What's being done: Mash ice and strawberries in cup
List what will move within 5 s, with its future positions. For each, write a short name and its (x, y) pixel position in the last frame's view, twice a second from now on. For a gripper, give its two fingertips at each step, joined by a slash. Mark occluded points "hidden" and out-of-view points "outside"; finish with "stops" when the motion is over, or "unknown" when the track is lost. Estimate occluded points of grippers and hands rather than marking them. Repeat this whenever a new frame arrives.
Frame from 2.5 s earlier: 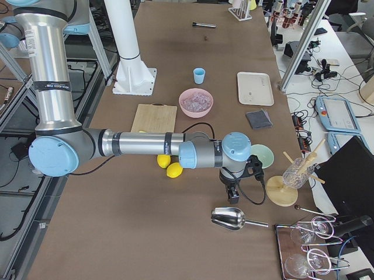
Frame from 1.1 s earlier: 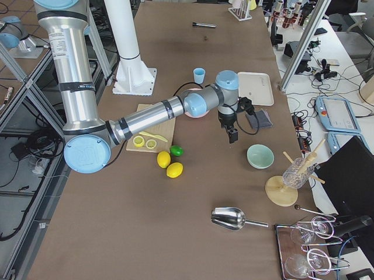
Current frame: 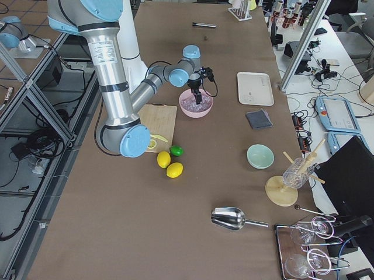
clear ice cube: (196, 107) (196, 107) (196, 107) (197, 106) (197, 103) (199, 88) (202, 73) (202, 67) (201, 70) (200, 73) hidden
robot's right gripper: (193, 93)/(198, 104) (193, 99)/(196, 106) (194, 102)/(196, 108) (194, 103)/(195, 106) (196, 101)/(197, 104) (202, 83)/(203, 86) (201, 66)/(202, 68) (201, 64)/(201, 66) (199, 66)/(199, 68) (199, 66)/(200, 73) (200, 81)/(202, 90)

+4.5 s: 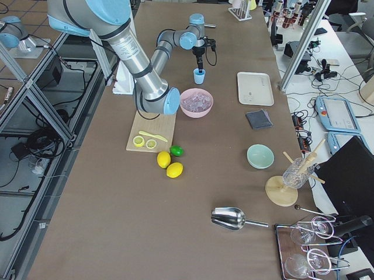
robot's right gripper: (199, 66)/(200, 73) (200, 80)/(202, 89) (200, 86)/(205, 95) (202, 89)/(211, 94) (201, 91)/(210, 97) (202, 92)/(210, 97) (200, 94)/(206, 98) (198, 94)/(205, 98) (199, 97)/(206, 101) stops

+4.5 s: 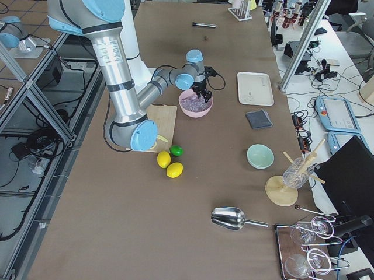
clear ice cube: (203, 101) (203, 100) (203, 98) (203, 95) (201, 83) (200, 71) (199, 69) hidden hidden hidden hidden
robot's right gripper: (200, 98)/(206, 102) (200, 97)/(206, 101) (201, 98)/(204, 100) (201, 94)/(204, 96) (200, 81)/(202, 83) (198, 67)/(199, 69) (196, 67)/(197, 69) (196, 68)/(197, 70) (196, 68)/(198, 70) (195, 65)/(200, 72) (196, 75)/(202, 83)

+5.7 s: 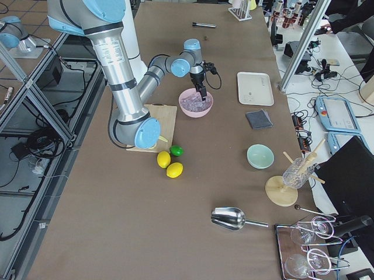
clear ice cube: (202, 105) (202, 105) (202, 105) (202, 105) (202, 105) (202, 105) (202, 103) (202, 102) (202, 98) (202, 80) (201, 76)
robot's right gripper: (198, 92)/(204, 100) (195, 99)/(200, 107) (191, 99)/(197, 106) (193, 97)/(198, 104) (196, 97)/(201, 104) (197, 100)/(202, 106) (198, 102)/(201, 106) (198, 103)/(201, 106) (200, 97)/(202, 99) (200, 76)/(201, 79) (197, 59)/(199, 62)

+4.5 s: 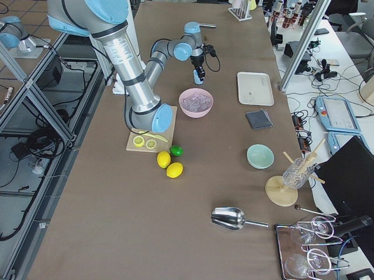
clear ice cube: (202, 80) (201, 76) (201, 72) (200, 69) (200, 72) hidden hidden hidden hidden hidden hidden
robot's left gripper: outside outside outside outside outside outside outside/(210, 3) (209, 14)/(210, 19) (207, 24)/(208, 28) (204, 33)/(204, 38) (204, 38)/(203, 43)
robot's right gripper: (200, 77)/(202, 80) (198, 59)/(199, 62) (198, 63)/(199, 65) (199, 66)/(200, 69) (198, 67)/(200, 71) (202, 74)/(207, 82) (214, 93)/(222, 102) (221, 115)/(231, 126) (218, 147)/(231, 162) (213, 165)/(226, 181) (210, 171)/(224, 187)

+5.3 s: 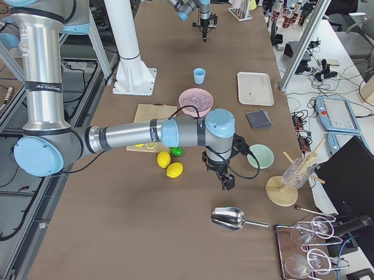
small red strawberry: (206, 38) (208, 38) (211, 38) (214, 38) (211, 47) (207, 57) (204, 63) (201, 66) (198, 69) hidden hidden
robot's left gripper: (204, 38)/(203, 43) (204, 40)/(203, 42) (206, 38)/(206, 41) (212, 39)/(211, 41) (212, 48)/(213, 50) (205, 58)/(206, 60) (199, 64)/(200, 66) (197, 67)/(197, 70) (197, 69)/(197, 72) (197, 68)/(198, 72) (200, 60)/(201, 67)
robot's right gripper: (210, 171)/(225, 188) (211, 171)/(225, 188) (210, 172)/(225, 189) (209, 175)/(223, 192) (208, 181)/(222, 199) (213, 182)/(220, 202) (215, 180)/(218, 201) (216, 178)/(219, 199) (215, 178)/(219, 199) (216, 178)/(219, 199) (219, 176)/(222, 197)

